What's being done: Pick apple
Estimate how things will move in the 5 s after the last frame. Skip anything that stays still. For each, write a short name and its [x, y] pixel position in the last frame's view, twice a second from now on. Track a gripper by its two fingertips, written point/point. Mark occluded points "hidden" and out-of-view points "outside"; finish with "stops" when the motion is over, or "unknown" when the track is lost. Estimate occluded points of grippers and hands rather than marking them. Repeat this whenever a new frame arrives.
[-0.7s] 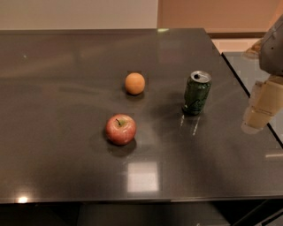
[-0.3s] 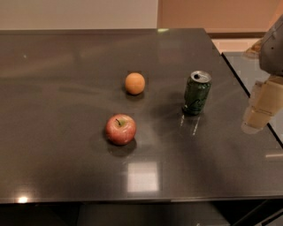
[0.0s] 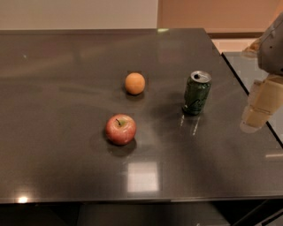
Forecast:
robot gripper: [248, 128]/[244, 53] [224, 124]/[217, 53] [200, 120]/[190, 51] [179, 121]/[167, 54] [161, 131]/[148, 65] [148, 141]/[133, 77] [138, 147]/[123, 83] [131, 150]/[117, 90] [130, 149]/[117, 97] [128, 146]/[117, 102] [127, 139]/[119, 104]

